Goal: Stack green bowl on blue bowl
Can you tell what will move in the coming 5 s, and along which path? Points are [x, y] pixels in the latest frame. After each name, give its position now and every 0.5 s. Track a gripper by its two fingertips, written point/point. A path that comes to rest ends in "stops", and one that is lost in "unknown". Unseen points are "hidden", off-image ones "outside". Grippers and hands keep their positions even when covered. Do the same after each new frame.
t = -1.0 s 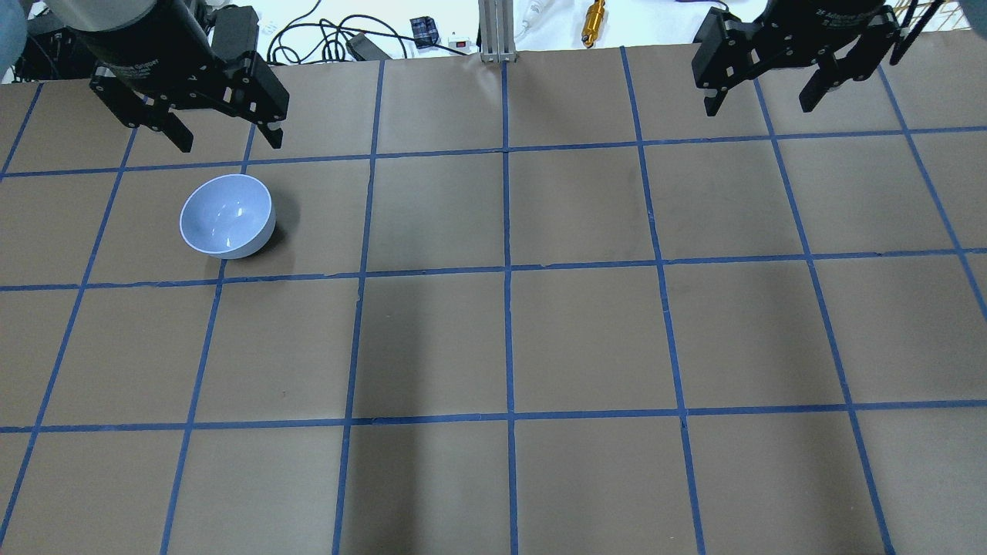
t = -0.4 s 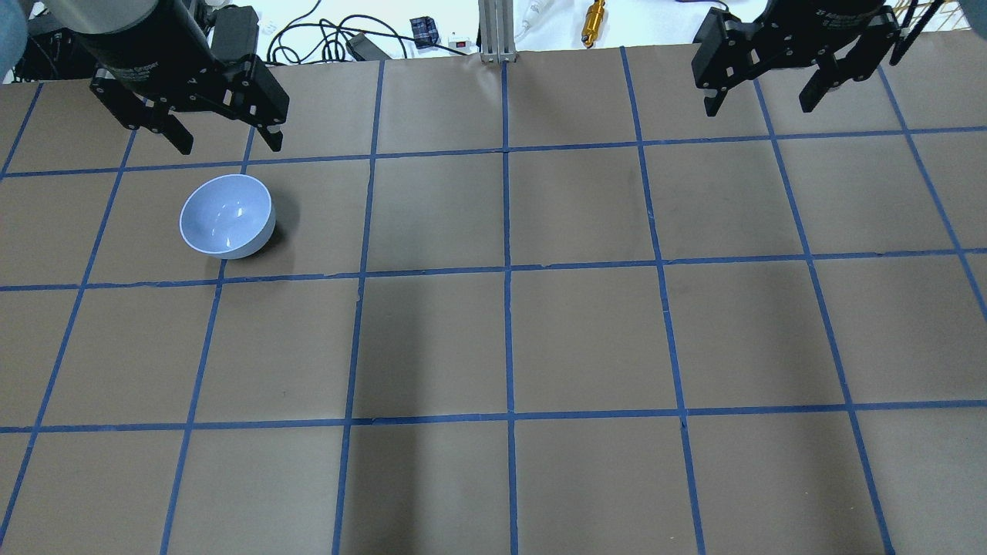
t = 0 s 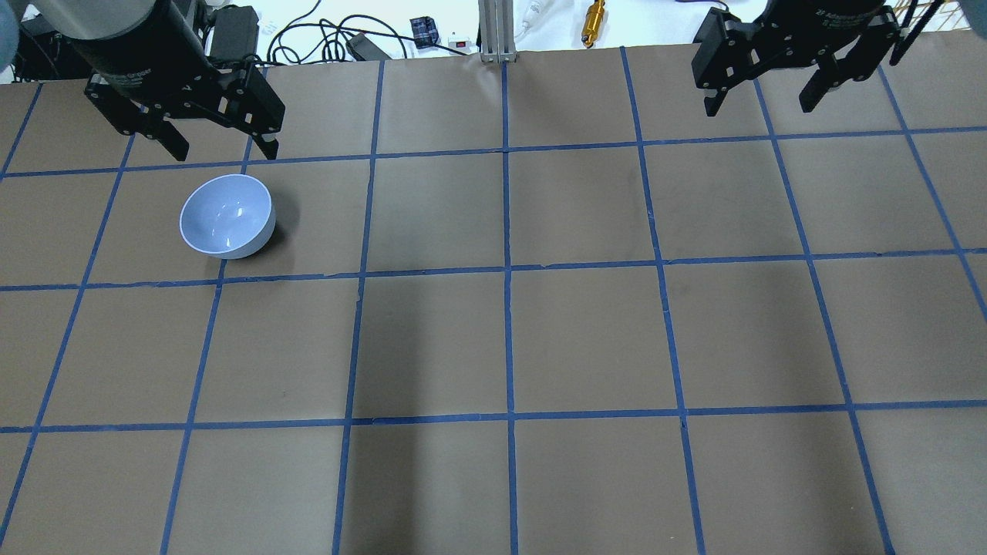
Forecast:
robot's left gripper: [180, 159]/[262, 161] [60, 178]/[130, 198] outside outside outside outside outside outside outside outside outside

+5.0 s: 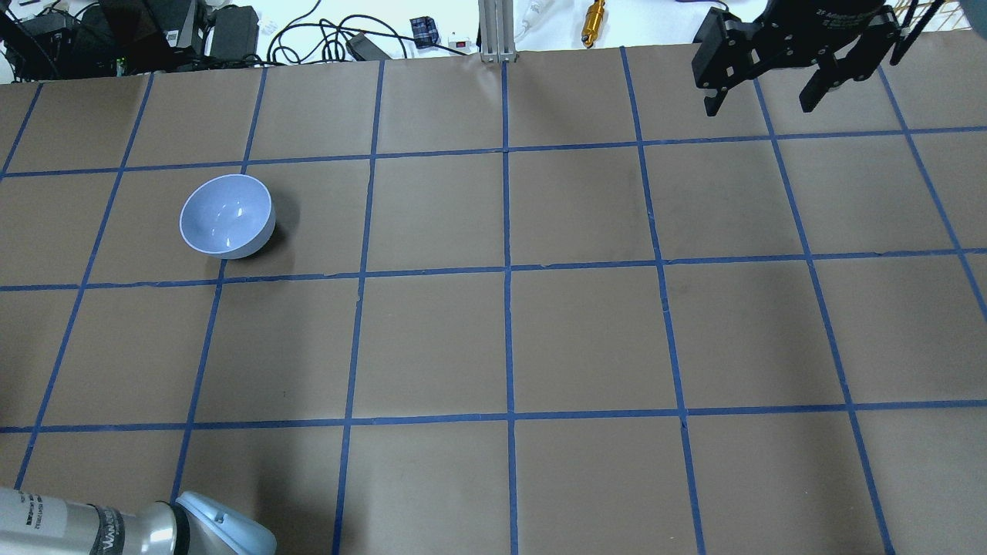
green bowl: hidden hidden [0, 166] [134, 161] [195, 173] [212, 194] [225, 210] stops
robot's left gripper: outside outside [13, 225]/[13, 225] [161, 207]/[161, 207] [205, 239]/[205, 239] [214, 248]/[214, 248] [218, 235]/[209, 259] [196, 201]/[180, 251] [135, 174]/[135, 229] [167, 157]/[213, 194] [216, 156]/[291, 158]

